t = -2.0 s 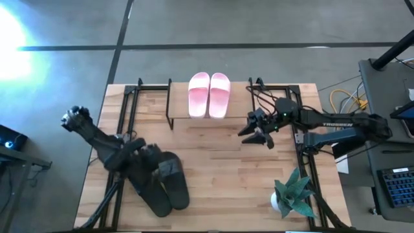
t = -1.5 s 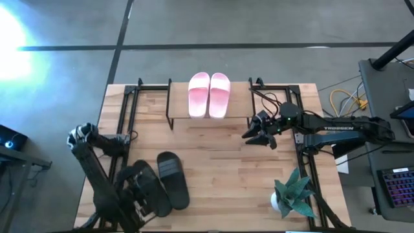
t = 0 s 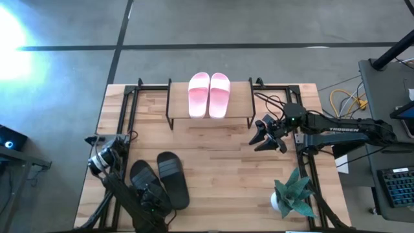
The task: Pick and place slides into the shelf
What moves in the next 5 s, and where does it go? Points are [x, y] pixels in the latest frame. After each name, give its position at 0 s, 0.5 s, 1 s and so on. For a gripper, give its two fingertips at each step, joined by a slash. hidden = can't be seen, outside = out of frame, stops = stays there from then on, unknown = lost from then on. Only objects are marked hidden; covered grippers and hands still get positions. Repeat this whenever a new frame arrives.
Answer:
black slide sandal: [173, 181] [173, 181] [173, 181] [173, 181] [173, 181] [178, 178] [185, 176] [208, 158] [217, 144] [219, 146] [219, 146]
robot's left gripper: [143, 194]/[149, 197] [159, 175]/[163, 180] [161, 168]/[165, 174] [168, 167]/[171, 172] [170, 172]/[173, 178] [171, 167]/[173, 173] [180, 162]/[180, 163] [210, 134]/[210, 134] [219, 127]/[219, 127] [221, 127]/[223, 131] [218, 133]/[221, 141]

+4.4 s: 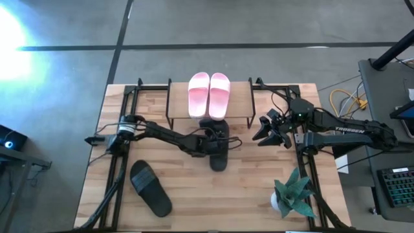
black slide sandal: [151, 188] [151, 188] [151, 188] [151, 188] [151, 188] [151, 188] [160, 184] [172, 178] [189, 163] [194, 149] [195, 147]
robot's left gripper: [221, 127]/[222, 129] [220, 132]/[222, 139] [192, 149]/[195, 157] [153, 184]/[157, 191] [148, 197]/[154, 203] [144, 190]/[150, 195] [139, 180]/[144, 185] [147, 180]/[147, 180] [188, 146]/[188, 146] [191, 136]/[191, 136] [194, 135]/[195, 140]

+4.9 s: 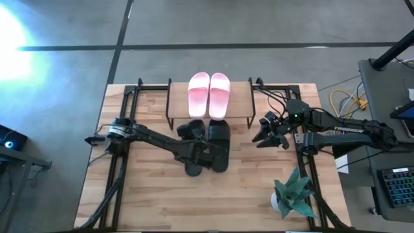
black slide sandal: [195, 148] [193, 147] [193, 147] [193, 147] [195, 146] [197, 146] [199, 146] [201, 146] [201, 146] [201, 146] [201, 140]
robot's left gripper: [193, 135]/[194, 139] [197, 144]/[201, 151] [192, 171]/[192, 172] [179, 161]/[179, 161] [179, 152]/[179, 152] [188, 145]/[188, 145] [193, 143]/[193, 143] [196, 155]/[196, 155] [213, 184]/[213, 184] [211, 183]/[211, 183] [206, 164]/[206, 164]
robot's right gripper: [257, 146]/[252, 142] [257, 146]/[253, 142] [257, 146]/[253, 142] [257, 155]/[253, 151] [249, 147]/[250, 143] [248, 151]/[252, 147] [244, 150]/[247, 146] [245, 162]/[247, 156] stops

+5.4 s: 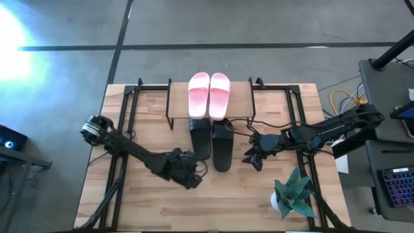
black slide sandal: [223, 145] [223, 145] [223, 145] [223, 145] [222, 140] [222, 123] stops
black slide sandal: [201, 135] [201, 135] [201, 135] [201, 135] [201, 135] [201, 135] [201, 135] [201, 134] [201, 131] [201, 126] [201, 118]
robot's left gripper: [199, 165]/[199, 165] [192, 172]/[192, 172] [192, 172]/[192, 172] [189, 179]/[189, 179] [188, 180]/[188, 180] [189, 179]/[189, 179] [198, 176]/[198, 176] [199, 162]/[199, 162] [205, 165]/[205, 165] [203, 153]/[203, 153] [203, 143]/[203, 143]
robot's right gripper: [242, 161]/[244, 155] [235, 172]/[236, 166] [227, 186]/[227, 183] [222, 181]/[222, 181] [222, 171]/[222, 171] [218, 146]/[218, 146] [224, 155]/[224, 155] [234, 148]/[234, 148] [237, 148]/[237, 148] stops

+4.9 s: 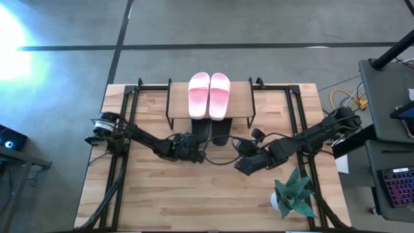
black slide sandal: [222, 121] [222, 121] [222, 119] [222, 116] stops
robot's left gripper: [203, 144]/[203, 144] [209, 153]/[209, 153] [187, 170]/[187, 170] [186, 172]/[186, 172] [186, 172]/[186, 172] [191, 162]/[191, 162] [207, 151]/[207, 151] [207, 139]/[207, 139] [212, 140]/[212, 140] [220, 151]/[220, 151] [197, 142]/[197, 142]
robot's right gripper: [236, 146]/[236, 146] [237, 152]/[237, 152] [222, 155]/[222, 155] [219, 152]/[219, 152] [219, 137]/[219, 137] [217, 151]/[217, 151] [234, 139]/[234, 139] [234, 140]/[234, 140] [235, 139]/[235, 139] [227, 138]/[227, 138] [259, 120]/[259, 120]

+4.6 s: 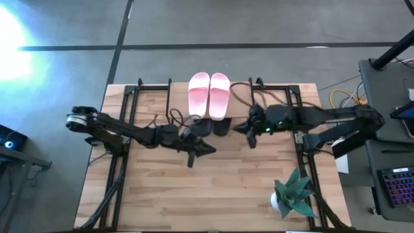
robot's left gripper: [216, 150]/[216, 150] [191, 140]/[191, 140] [175, 134]/[175, 134] [163, 136]/[163, 136] [148, 145]/[148, 145] [129, 160]/[129, 160] [152, 149]/[152, 149] stops
robot's right gripper: [232, 131]/[232, 131] [265, 115]/[265, 115] [285, 111]/[285, 111] [289, 118]/[289, 118] [282, 120]/[282, 120] [275, 123]/[275, 123] [267, 134]/[267, 134] [269, 143]/[269, 143] stops

